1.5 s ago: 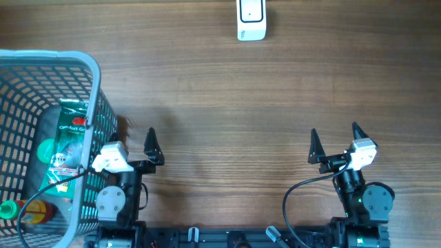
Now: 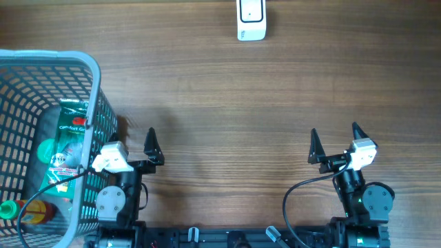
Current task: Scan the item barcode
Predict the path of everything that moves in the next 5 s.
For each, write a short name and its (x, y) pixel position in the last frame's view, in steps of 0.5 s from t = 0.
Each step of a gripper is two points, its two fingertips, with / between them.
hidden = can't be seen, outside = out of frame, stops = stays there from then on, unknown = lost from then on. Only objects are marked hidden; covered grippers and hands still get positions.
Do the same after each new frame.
robot's left gripper: (117, 133)/(151, 129) (117, 133)/(151, 129) (117, 133)/(151, 129) (117, 133)/(151, 129) (124, 118)/(161, 125) (89, 79)/(136, 78) (45, 104)/(89, 81) (25, 187)/(38, 141) (50, 198)/(60, 157) (63, 204)/(73, 166) (82, 191)/(86, 158)

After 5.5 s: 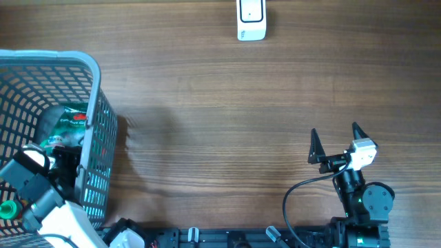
green 3M gloves packet: (65, 139) (38, 122) (40, 93) (100, 93) (173, 128) (207, 133) (210, 128) (216, 124) (234, 122) (238, 122) (238, 122)
robot's left gripper: (81, 151)/(81, 148) (47, 124)/(47, 124) (40, 97)/(41, 96) (107, 106)/(107, 106) (158, 137)/(158, 137) (217, 128)/(217, 128) (209, 149)/(218, 145) (189, 164)/(221, 150) (187, 133)/(224, 119) (105, 93)/(143, 64) (8, 165)/(19, 115)

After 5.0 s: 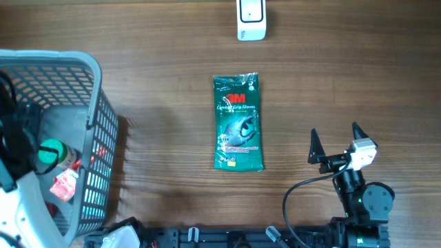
small jar with green lid: (57, 153) (57, 153) (58, 153) (60, 153) (63, 155) (63, 156) (34, 104) (54, 77) (126, 70) (216, 96) hidden
robot's left gripper: (8, 165)/(19, 115) (33, 166)/(44, 128) (46, 165)/(58, 131) (57, 167)/(65, 134) (58, 166)/(65, 137) (57, 164)/(65, 143) (27, 118)/(31, 91) (54, 91)/(65, 68) (120, 79)/(136, 63) (208, 97)/(229, 87) (265, 94)/(286, 98)

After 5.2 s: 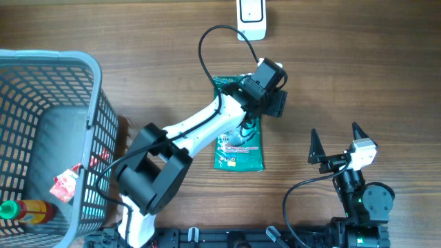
robot's left gripper: (265, 96)/(285, 101) (270, 114)/(291, 124) (259, 97)/(290, 112) (199, 72)/(242, 77) (38, 144)/(72, 104) (23, 171)/(40, 127) (60, 184)/(64, 147) (72, 186)/(75, 153) (73, 177)/(73, 176) (55, 165)/(55, 165) (34, 116)/(34, 116)

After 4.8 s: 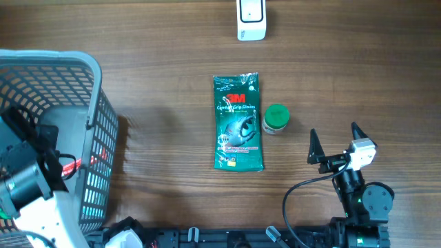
small red and white packet: hidden (52, 78) (206, 95) hidden hidden (203, 127) stops
robot's left gripper: (36, 142)/(36, 142) (69, 85)/(69, 85) (213, 102)/(213, 102) (208, 128)/(212, 129) (192, 108)/(228, 115) (135, 83)/(179, 80) (55, 77)/(98, 51) (14, 157)/(26, 110) (49, 163)/(55, 123) (71, 178)/(81, 148) (95, 189)/(100, 174)

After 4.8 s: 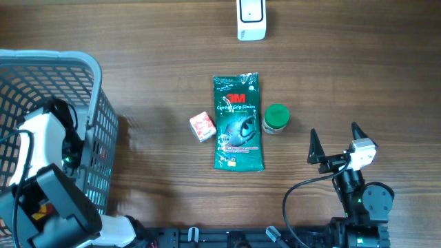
light teal wipes packet: (69, 164) (66, 164) (63, 163) (42, 146) (85, 104) (162, 109) (243, 127) (258, 134) (273, 141) (273, 152) (273, 151)
robot's left gripper: (86, 191)/(95, 162) (96, 184)/(97, 184) (62, 156)/(62, 156) (36, 143)/(36, 143) (77, 100)/(77, 100) (180, 96)/(180, 96) (247, 115)/(247, 115) (276, 130)/(276, 129) (283, 137)/(283, 136) (286, 145)/(289, 138) (261, 144)/(272, 129)

